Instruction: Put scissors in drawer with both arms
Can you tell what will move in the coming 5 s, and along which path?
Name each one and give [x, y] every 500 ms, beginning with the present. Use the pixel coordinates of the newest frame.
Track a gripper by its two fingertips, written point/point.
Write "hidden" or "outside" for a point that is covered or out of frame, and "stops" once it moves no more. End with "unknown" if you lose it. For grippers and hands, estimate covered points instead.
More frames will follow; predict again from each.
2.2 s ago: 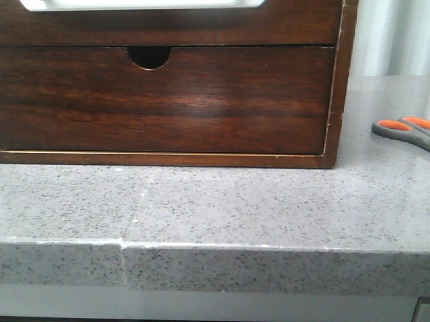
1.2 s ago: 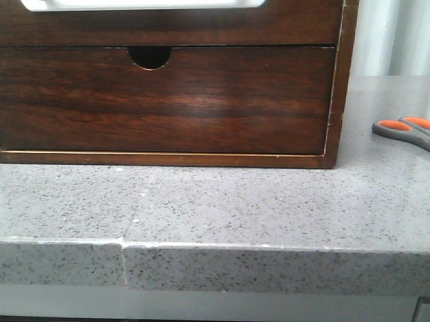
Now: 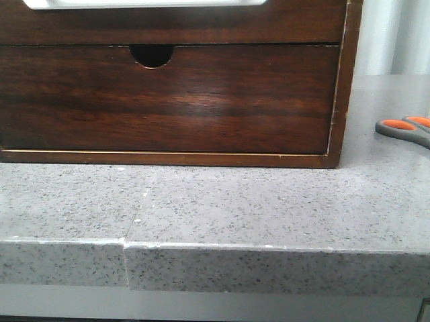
wooden drawer with white handle: [169, 21] [169, 21] [169, 21] [169, 21] [169, 21] [170, 21] [172, 21] [178, 23] [191, 27] [202, 33] [206, 36]
left gripper: outside outside [42, 25]/[42, 32] [60, 17]/[59, 23] [64, 18]/[63, 23] [67, 3]/[66, 8] [59, 1]/[57, 5] [52, 1]/[51, 4] outside outside outside

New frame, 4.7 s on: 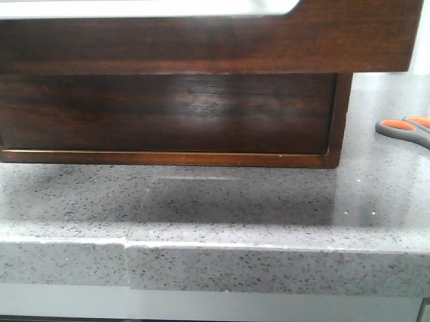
grey and orange scissors: [407, 131] [407, 131] [407, 131] [407, 131] [407, 131] [407, 131] [404, 130] [420, 65] hidden hidden hidden
right gripper: outside outside outside outside [428, 135]/[429, 134] [415, 147]/[429, 141] [417, 150]/[429, 144] outside outside outside outside

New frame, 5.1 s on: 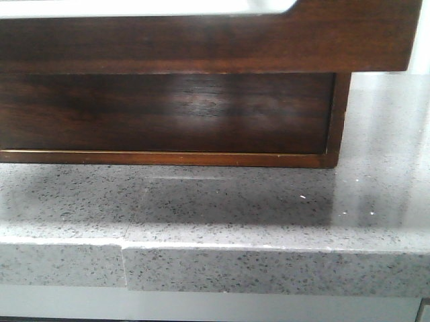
wooden drawer with white handle: [206, 36] [206, 36] [206, 36] [206, 36] [206, 36] [210, 36] [211, 36] [209, 36] [204, 36] [199, 37] [196, 37]

